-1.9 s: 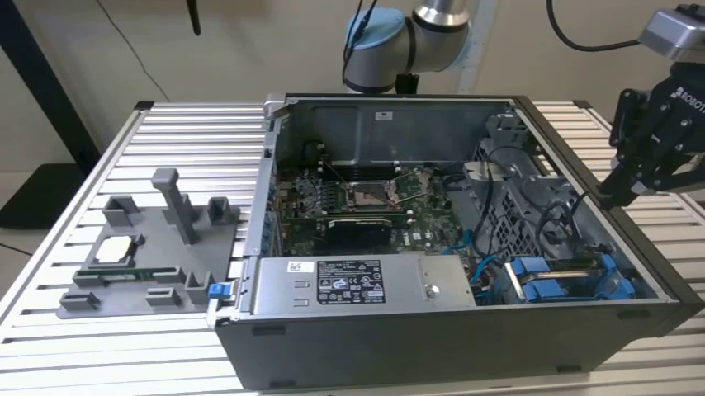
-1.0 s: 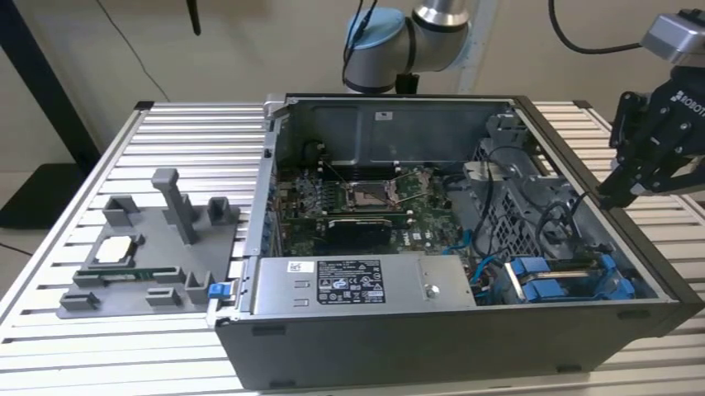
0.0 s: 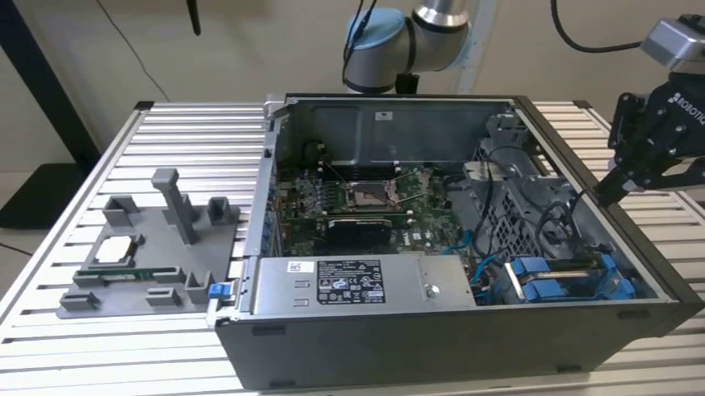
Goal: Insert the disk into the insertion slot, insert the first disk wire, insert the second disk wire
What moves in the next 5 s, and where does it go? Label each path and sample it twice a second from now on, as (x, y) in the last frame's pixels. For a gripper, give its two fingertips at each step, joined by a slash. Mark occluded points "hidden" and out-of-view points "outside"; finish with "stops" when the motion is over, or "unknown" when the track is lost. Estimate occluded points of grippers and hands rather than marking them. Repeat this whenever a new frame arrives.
gripper: (592, 161)/(637, 218) (593, 162)/(637, 219) (596, 177)/(624, 212) (603, 198)/(603, 198) (599, 185)/(616, 207) (596, 164)/(641, 221) (597, 166)/(642, 223) (593, 167)/(637, 224) (591, 166)/(633, 223) (600, 199)/(600, 199) (600, 199)/(600, 199)

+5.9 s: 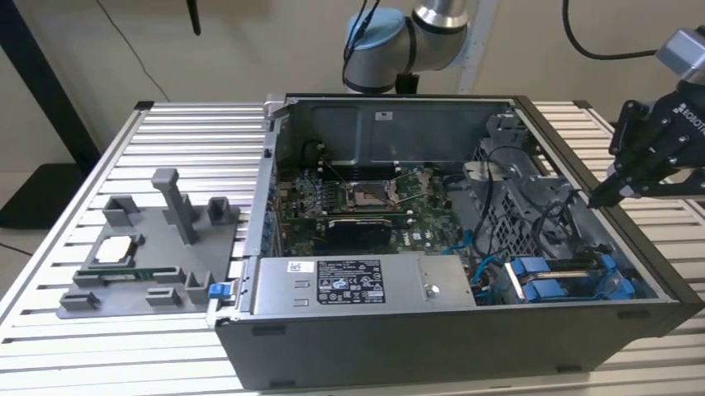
black disk wire: (559, 213) (558, 212) (556, 209) (556, 206) (556, 203) (555, 200) (551, 202) (547, 204) (543, 207) (540, 209) (536, 212)
gripper: (600, 200)/(600, 200) (600, 198)/(600, 198) (598, 195)/(598, 195) (599, 189)/(599, 189) (601, 182)/(601, 182) (600, 181)/(600, 181) (594, 186)/(594, 186) (588, 192)/(588, 192) (581, 200)/(581, 200) (575, 207)/(575, 207) (573, 213)/(573, 213)

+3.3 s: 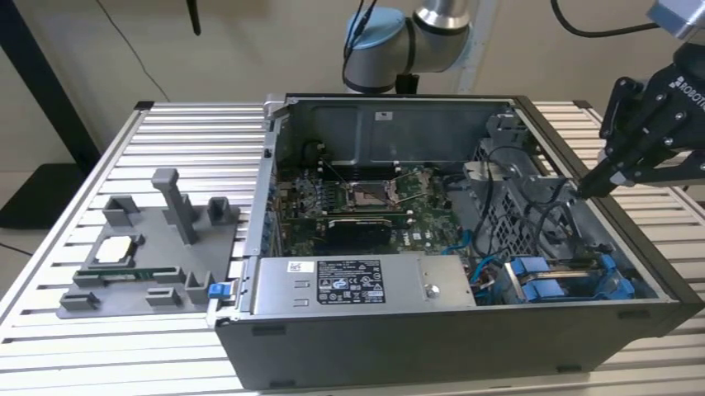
black disk wire: (549, 204) (545, 206) (541, 208) (538, 211) (535, 213) (535, 214) stops
gripper: (590, 190)/(590, 190) (583, 197)/(583, 197) (577, 204)/(577, 204) (573, 212)/(573, 212) (574, 214)/(574, 214) (574, 214)/(574, 214) (574, 214)/(574, 214) (574, 218)/(574, 218) (576, 224)/(576, 224) stops

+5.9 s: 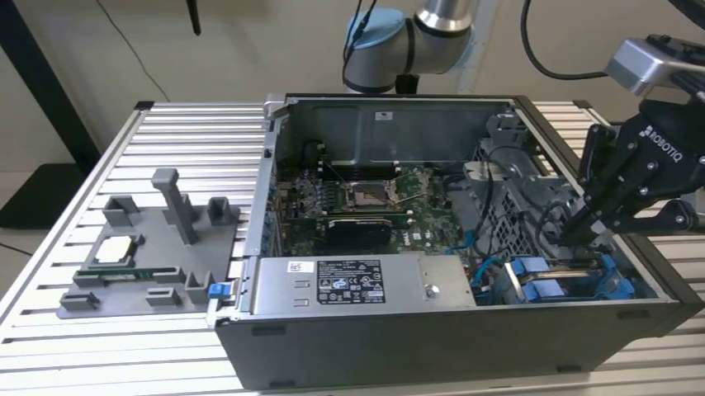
gripper: (574, 236)/(574, 236) (573, 238)/(573, 238) (574, 239)/(574, 239) (575, 239)/(575, 239) (575, 239)/(575, 239) (575, 241)/(575, 241) (571, 243)/(571, 243) (574, 245)/(574, 245) (573, 247)/(573, 247) stops

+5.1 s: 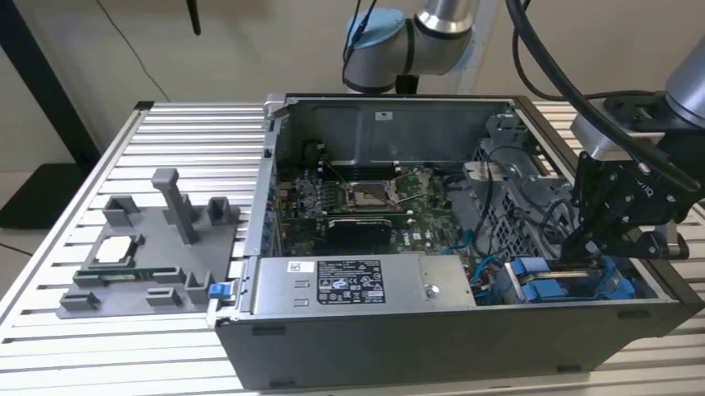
black disk wire: (535, 225) (536, 226) (537, 226) (539, 226) (540, 227) (544, 225) (549, 223) (554, 220) stops
gripper: (574, 251)/(574, 251) (573, 252)/(573, 252) (573, 253)/(573, 253) (570, 255)/(570, 255) (573, 248)/(573, 248) (575, 246)/(575, 246) (585, 233)/(585, 233) (596, 218)/(596, 218) (600, 215)/(600, 215) (610, 218)/(610, 218) (596, 184)/(642, 249)

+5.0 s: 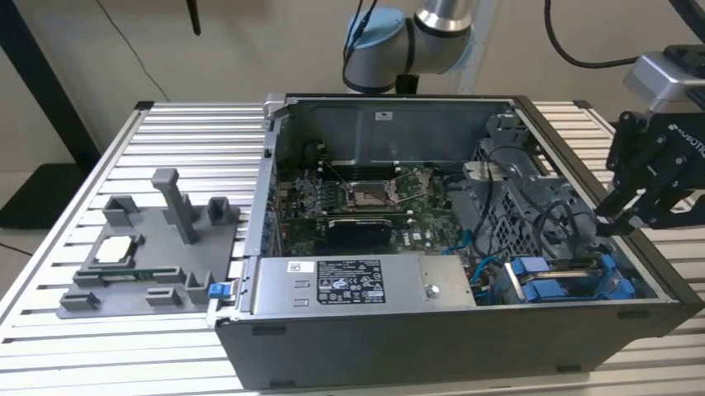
black disk wire: (559, 220) (559, 221) (558, 220) (555, 218) (553, 216) (550, 213) (541, 211) (533, 209) (532, 210) (531, 212) (532, 216)
gripper: (596, 184)/(642, 249) (610, 225)/(610, 225) (613, 232)/(613, 232) (610, 233)/(610, 233) (602, 232)/(602, 232) (596, 226)/(596, 226) (587, 220)/(587, 220) (567, 222)/(567, 222) (563, 225)/(563, 225) (565, 230)/(565, 230) (567, 236)/(567, 236)

